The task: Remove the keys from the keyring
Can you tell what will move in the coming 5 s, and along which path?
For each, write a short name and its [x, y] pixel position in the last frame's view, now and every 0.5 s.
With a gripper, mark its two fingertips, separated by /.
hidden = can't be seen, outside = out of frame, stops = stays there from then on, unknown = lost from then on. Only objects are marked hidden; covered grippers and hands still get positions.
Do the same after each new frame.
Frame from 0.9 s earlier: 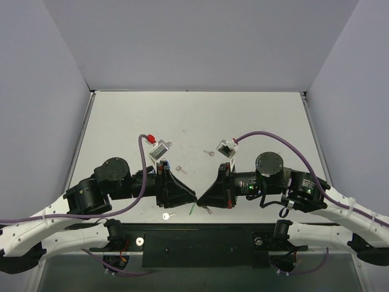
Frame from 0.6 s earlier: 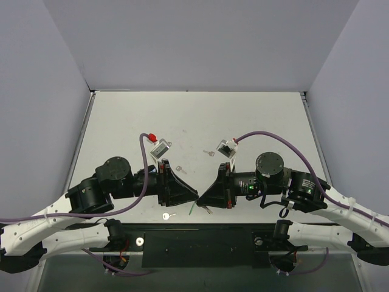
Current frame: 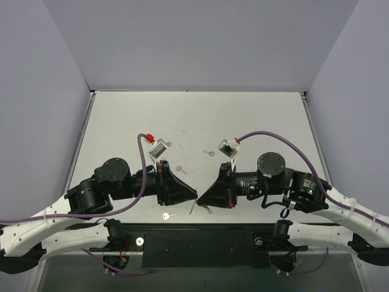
green key tag with ring: [193, 207] [194, 210] [194, 214] [193, 219] [192, 220] [190, 216] [189, 211] stops
silver key: [207, 209] [208, 211] [208, 213] [207, 217] [206, 218] [205, 216] [204, 211] stops
robot's left gripper: [196, 192]/[197, 194] [197, 195]/[198, 195] [200, 201]/[200, 201] [197, 207]/[197, 207] [196, 208]/[196, 208] [191, 201]/[194, 210] [179, 194]/[182, 201] [190, 192]/[192, 195] [188, 191]/[189, 194] [191, 193]/[192, 195] [193, 196]/[193, 197]
robot's right gripper: [198, 201]/[198, 200] [198, 201]/[198, 200] [199, 205]/[200, 205] [197, 210]/[198, 209] [197, 211]/[197, 210] [195, 209]/[195, 208] [194, 205]/[195, 204] [194, 202]/[194, 201] stops

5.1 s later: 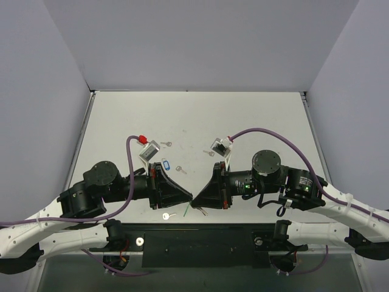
green key tag with ring: [187, 209] [189, 205] [189, 201] [184, 193] [180, 188] [177, 161] [183, 138] [189, 162] stops
silver key: [202, 210] [181, 238] [158, 268] hidden hidden hidden hidden hidden hidden hidden hidden
robot's left gripper: [193, 197]/[193, 197] [191, 196]/[191, 196] [189, 192]/[189, 192] [182, 185]/[182, 185] [177, 179]/[177, 179] [174, 154]/[174, 154] [179, 130]/[179, 130] [168, 124]/[186, 121] [149, 157]/[167, 156] [135, 171]/[153, 171] [128, 170]/[147, 169]
robot's right gripper: [192, 202]/[192, 201] [188, 202]/[191, 196] [188, 200]/[191, 194] [189, 200]/[196, 194] [193, 197]/[204, 191] [204, 187]/[217, 185] [217, 181]/[230, 181] [222, 181]/[236, 181] [233, 168]/[255, 173] [240, 166]/[264, 170] [233, 187]/[254, 188]

